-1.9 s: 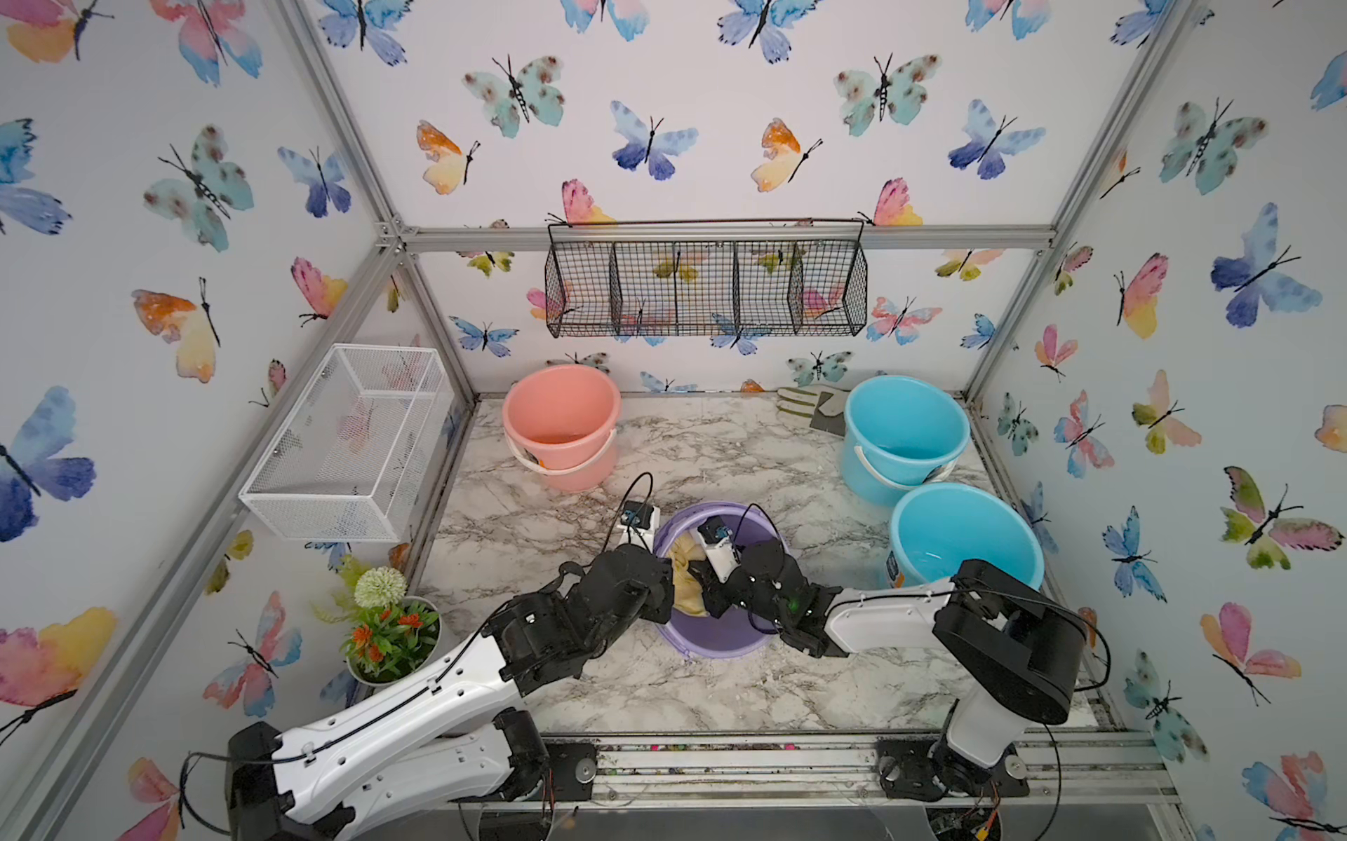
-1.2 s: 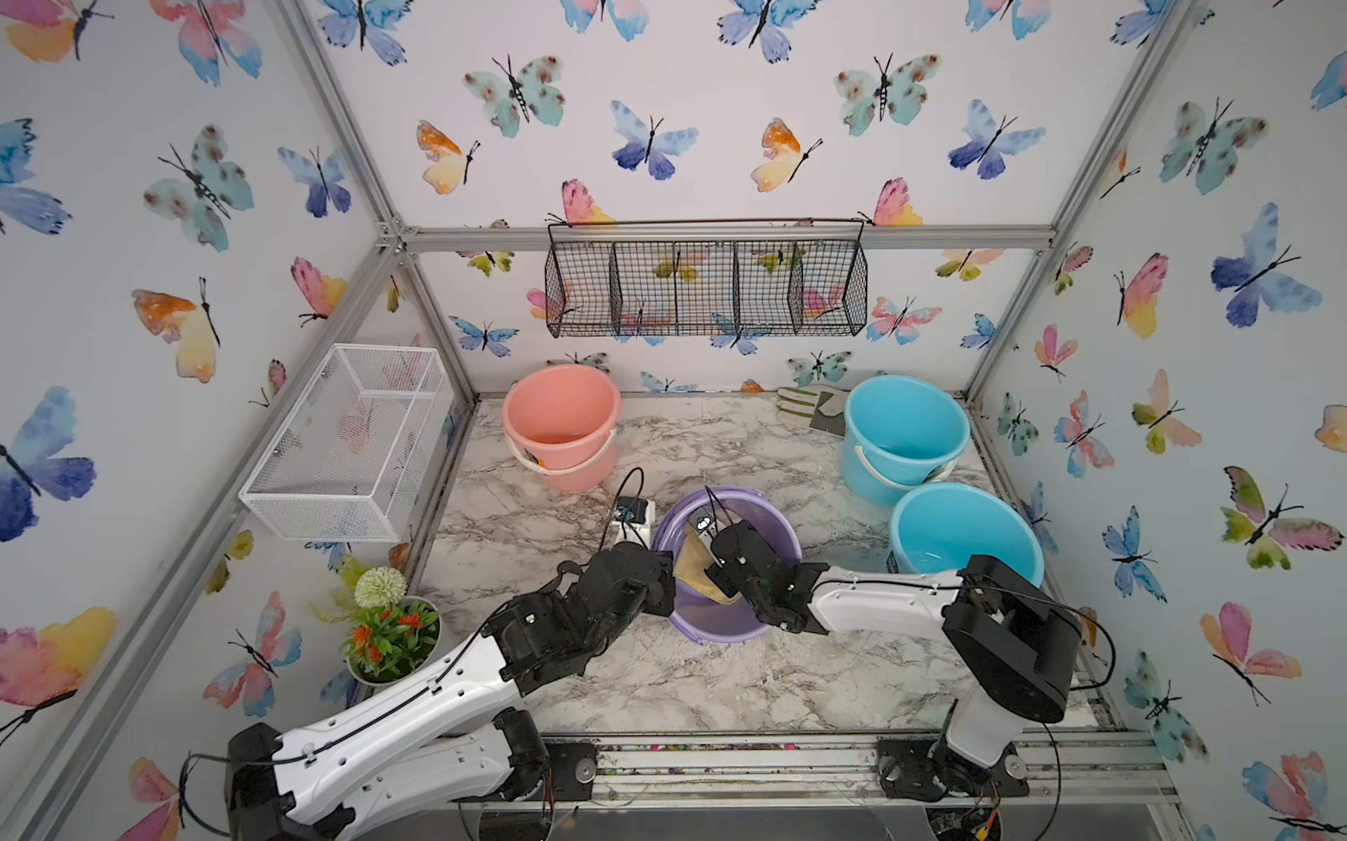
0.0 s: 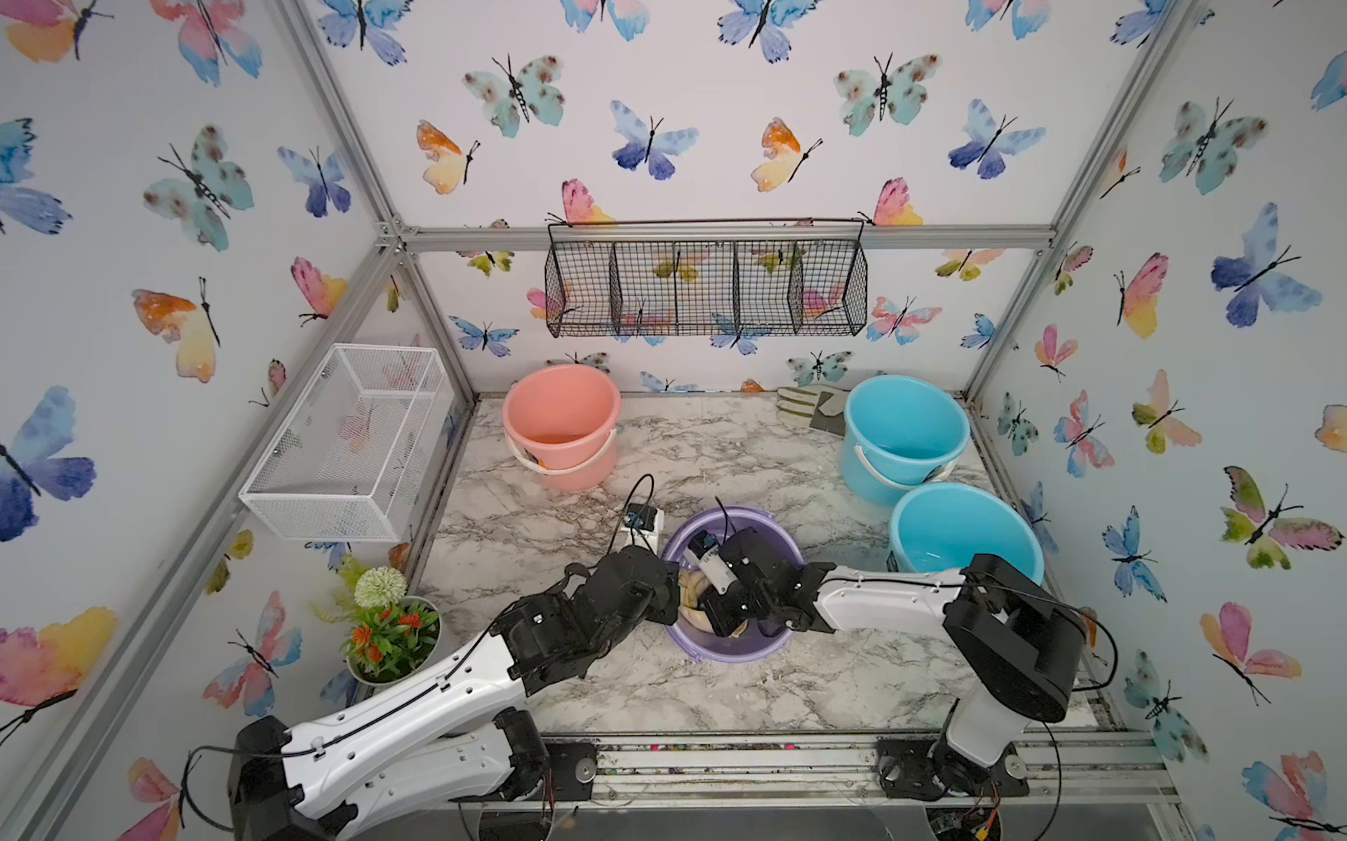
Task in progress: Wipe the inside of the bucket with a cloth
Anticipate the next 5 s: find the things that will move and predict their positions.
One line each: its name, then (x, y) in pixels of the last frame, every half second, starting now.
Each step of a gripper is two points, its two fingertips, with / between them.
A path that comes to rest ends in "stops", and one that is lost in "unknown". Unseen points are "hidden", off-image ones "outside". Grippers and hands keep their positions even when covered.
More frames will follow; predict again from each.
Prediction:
yellow cloth: (705, 599) (704, 583) (703, 563) (709, 586) (712, 583) (713, 564) (710, 573) (704, 585) (701, 585) (714, 564) (717, 563)
robot's right gripper: (693, 610)/(695, 608) (688, 563)/(690, 561) (717, 533)/(719, 531) (726, 566)/(728, 564) (718, 603)/(720, 602) (717, 544)/(719, 542) (705, 551)/(708, 550) (697, 589)/(698, 586) (692, 586)/(694, 584) (716, 550)/(718, 547) (727, 526)/(728, 523)

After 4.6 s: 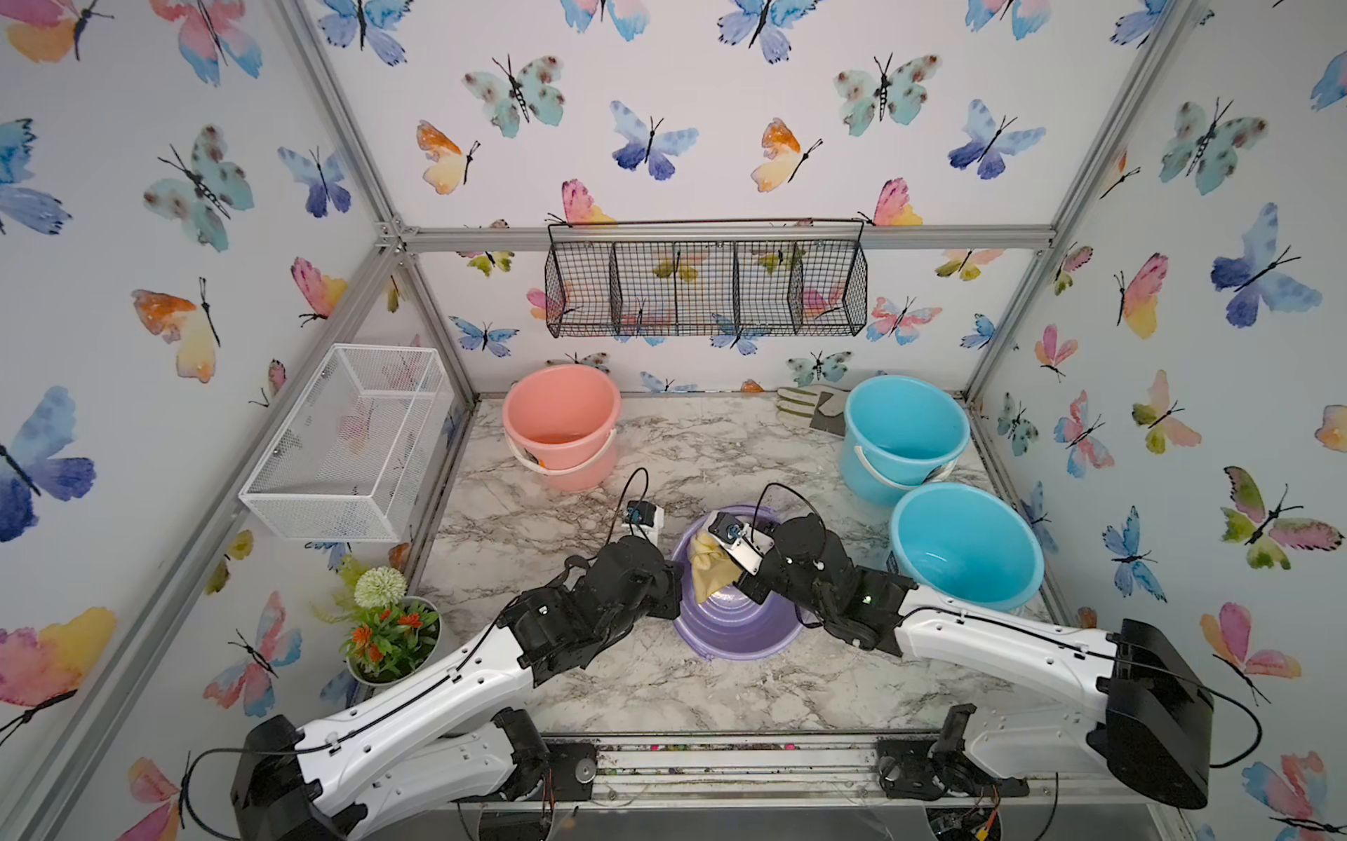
yellow cloth: (716, 561) (717, 564) (718, 564) (721, 558) (732, 550) (753, 579) (751, 614) (741, 622) (747, 613) (761, 617) (750, 624)
robot's right gripper: (719, 540)/(721, 537) (726, 529)/(727, 526) (730, 559)/(730, 556) (734, 554)/(734, 551) (750, 531)/(750, 529) (763, 556)/(762, 552) (758, 603)/(757, 600) (741, 603)/(740, 600) (740, 579)/(740, 576) (758, 596)/(758, 593) (766, 626)/(766, 623)

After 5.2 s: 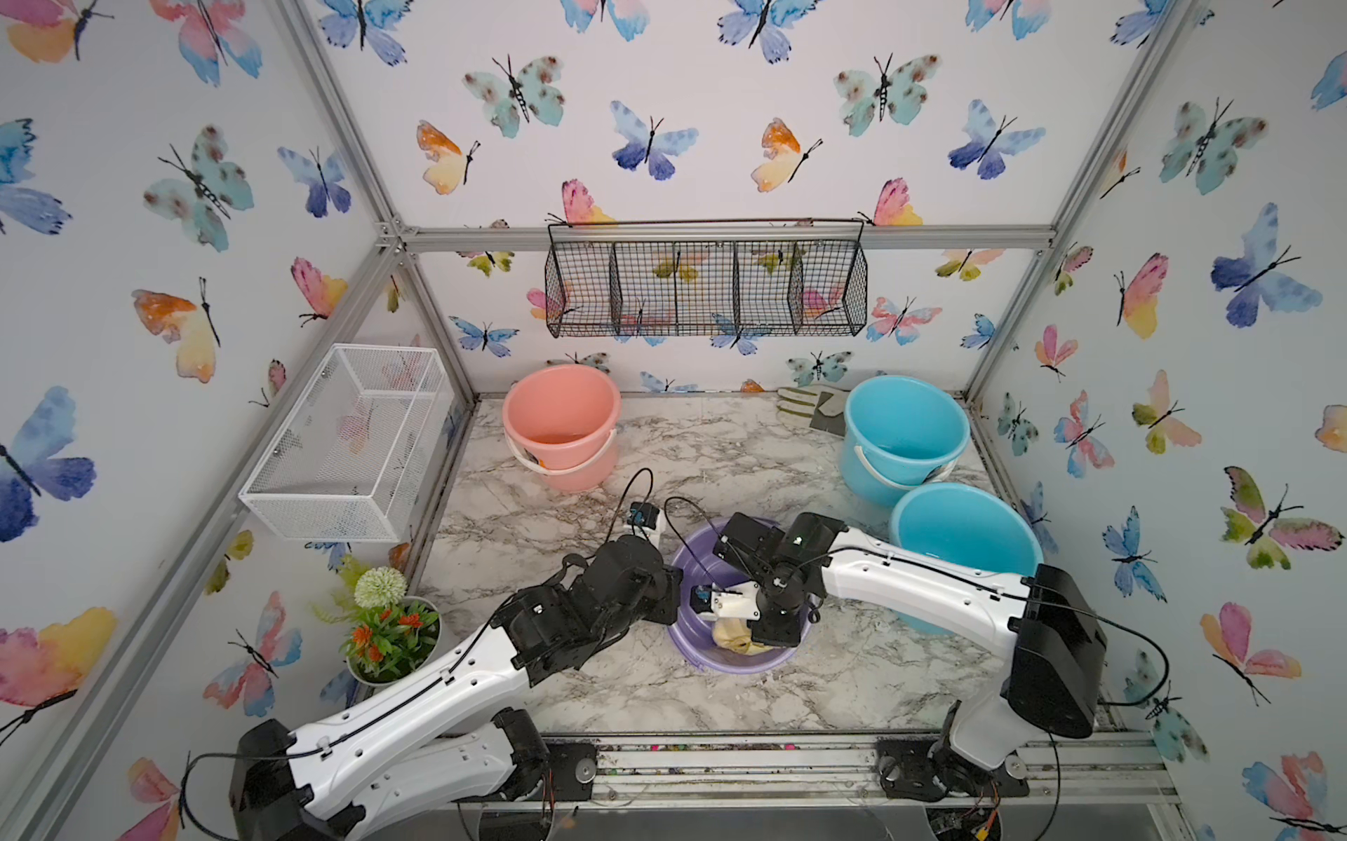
purple bucket: (739, 593) (741, 597) (737, 595) (726, 582) (720, 580) (720, 578) stops
yellow cloth: (743, 624) (730, 627) (732, 629) (738, 616) (720, 618) (705, 608) (704, 612) (702, 618) (695, 614) (686, 603) (684, 599)
robot's left gripper: (673, 572)/(677, 572) (672, 575)/(676, 576) (669, 574)/(674, 574) (658, 564)/(663, 564) (657, 561)/(661, 562) (652, 563)/(657, 564) stops
robot's right gripper: (761, 636)/(761, 632) (744, 640)/(744, 637) (748, 636)/(749, 632) (743, 623)/(745, 620) (722, 638)/(725, 636) (698, 626)/(700, 624) (700, 623)/(702, 622) (704, 632)/(706, 632) (684, 628)/(686, 628) (673, 620)/(676, 620) (678, 617)/(681, 617)

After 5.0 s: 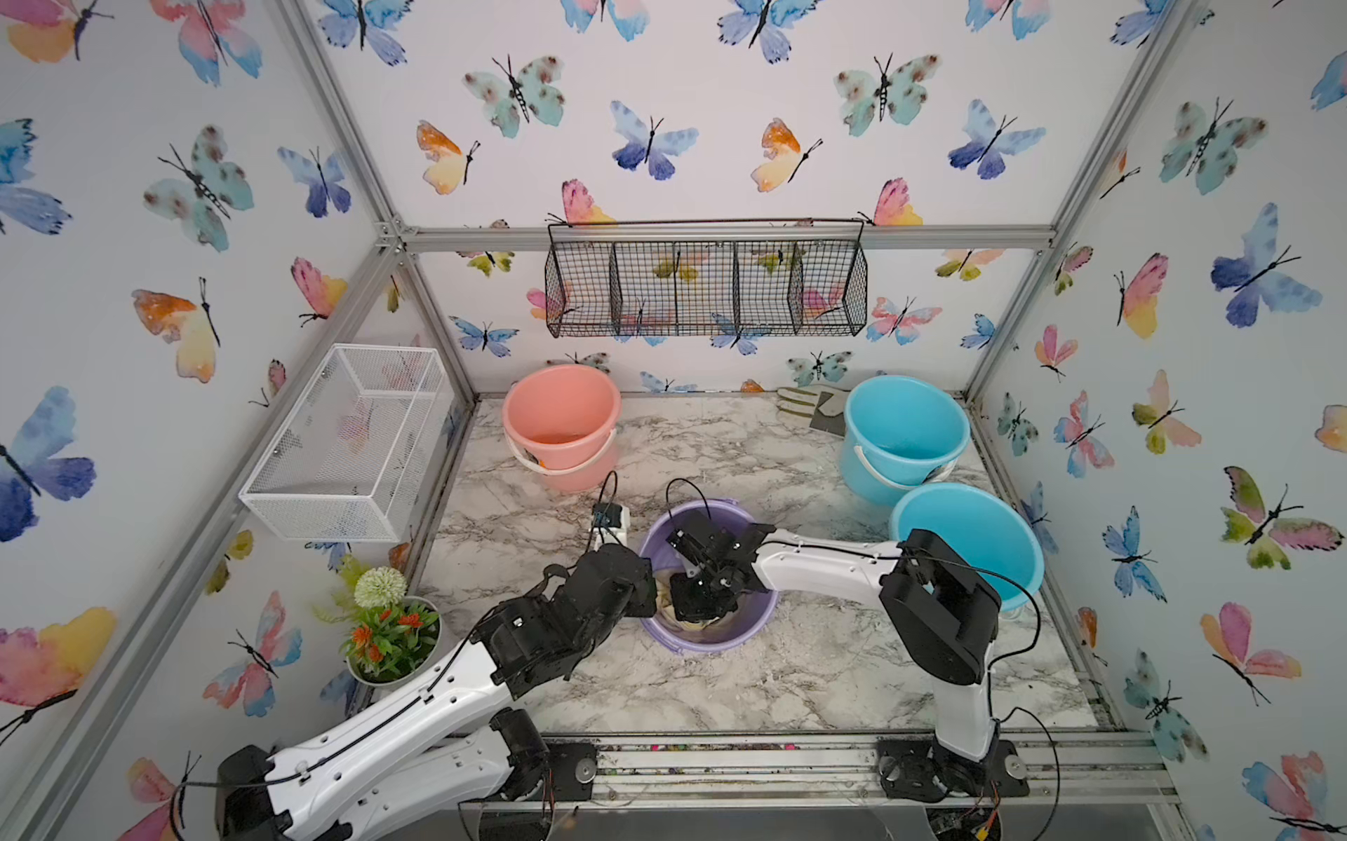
purple bucket: (709, 576) (712, 575) (715, 574) (718, 574) (727, 578) (728, 578) (730, 591) (732, 607) (729, 611) (732, 605) (739, 593)
yellow cloth: (684, 599) (684, 594) (683, 586) (682, 570) (693, 576) (705, 549) (718, 549) (707, 577) (700, 589) (712, 579) (734, 562)
robot's left gripper: (643, 563)/(648, 563) (646, 562)/(650, 562) (651, 562)/(655, 562) (655, 565)/(659, 565) (659, 564)/(663, 564) (666, 562)/(670, 562) (674, 567)/(679, 568) (681, 570)/(685, 572) (677, 575)/(681, 577) (685, 568)/(688, 569) (687, 563)/(691, 565)
robot's right gripper: (678, 617)/(681, 617) (682, 610)/(684, 610) (670, 589)/(672, 589) (665, 570)/(667, 569) (684, 584)/(686, 583) (700, 547)/(702, 544) (702, 554)/(701, 551) (702, 581)/(700, 579) (701, 597)/(699, 595) (706, 568)/(705, 565) (725, 548)/(723, 546)

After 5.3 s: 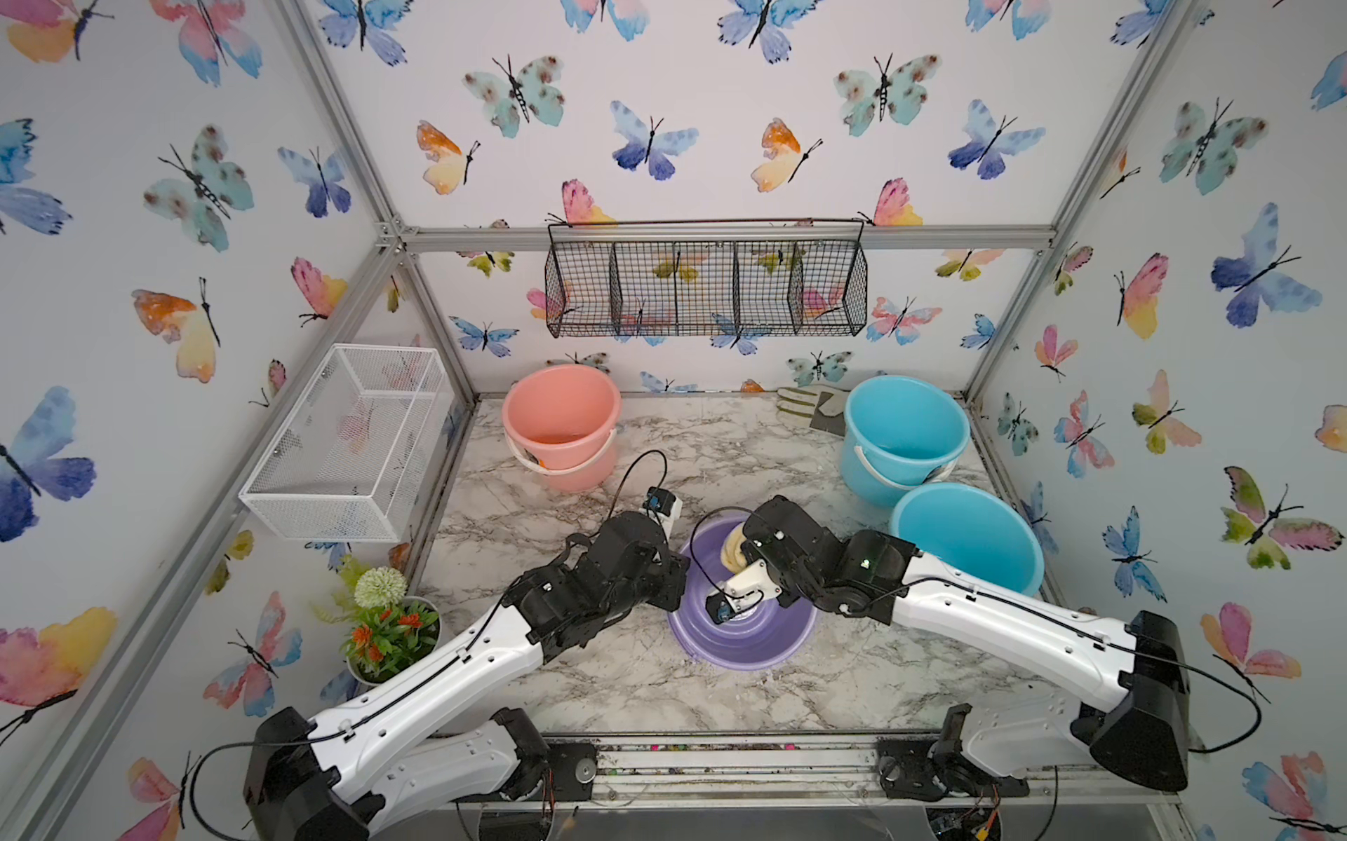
purple bucket: (743, 587) (733, 591) (733, 592) (726, 584) (729, 585) (741, 596) (739, 603) (737, 608) (733, 603) (732, 562) (747, 488)
yellow cloth: (745, 553) (762, 611) (723, 619) (700, 581) (714, 553) (742, 559) (751, 612) (729, 634) (712, 584) (757, 519) (806, 483)
robot's left gripper: (682, 561)/(686, 563) (673, 561)/(677, 562) (680, 566)/(684, 567) (670, 561)/(674, 562) (668, 559)/(672, 560) (683, 569)/(687, 570) (681, 573)/(685, 574) (679, 575)/(684, 577) (678, 573)/(683, 574) (671, 546)/(675, 546) (691, 464)/(694, 464)
robot's right gripper: (755, 550)/(754, 547) (773, 621)/(772, 618) (716, 639)/(715, 635) (678, 582)/(678, 578) (692, 551)/(692, 548) (751, 551)/(750, 548) (763, 612)/(762, 609) (725, 663)/(724, 659) (689, 593)/(690, 590) (742, 517)/(744, 514) (830, 467)/(833, 464)

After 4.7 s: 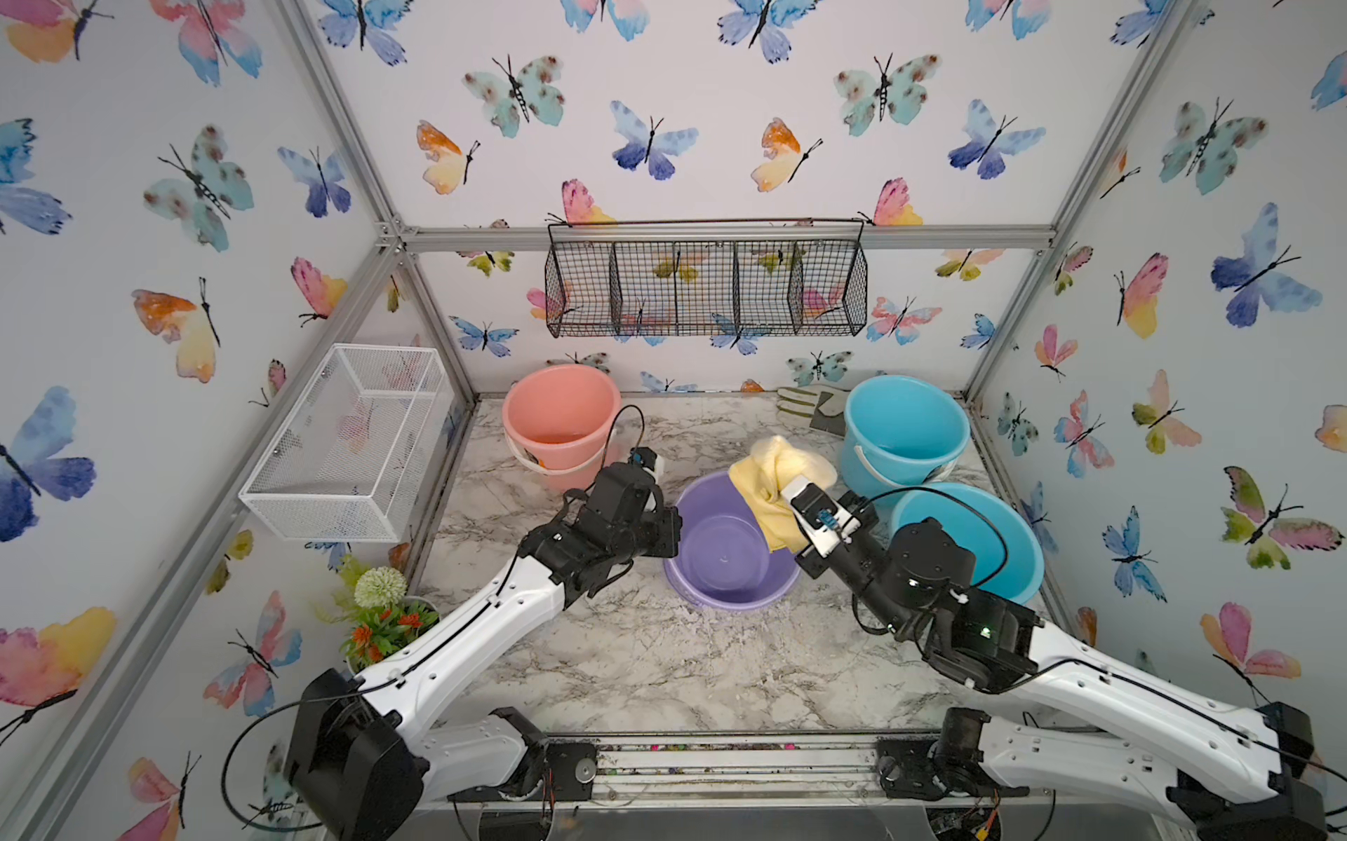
purple bucket: (732, 540) (760, 442) (777, 435) (781, 423) stops
pink bucket: (562, 427) (562, 427) (562, 427) (562, 427) (562, 427) (562, 427) (562, 427) (562, 427) (581, 423) (598, 442) (679, 491)
yellow cloth: (781, 490) (827, 477) (817, 484) (815, 486) (802, 488) (747, 528) (742, 530) (737, 532) (741, 534) (745, 532) (725, 518)
robot's left gripper: (675, 521)/(679, 521) (702, 431)/(706, 430) (721, 424)/(724, 422) (716, 413)/(736, 404) (697, 387)/(724, 376) (598, 429)/(629, 418) (523, 483)/(556, 461) (524, 465)/(550, 440) (539, 449)/(548, 441) (550, 466)/(555, 462) (617, 494)/(623, 493)
robot's right gripper: (781, 485)/(784, 483) (830, 471)/(834, 469) (822, 476)/(825, 473) (821, 477)/(824, 475) (805, 480)/(808, 478) (753, 518)/(756, 515) (741, 523)/(743, 521) (744, 521)/(747, 519) (747, 525)/(750, 523) (751, 520)/(754, 518) (735, 506)/(737, 503)

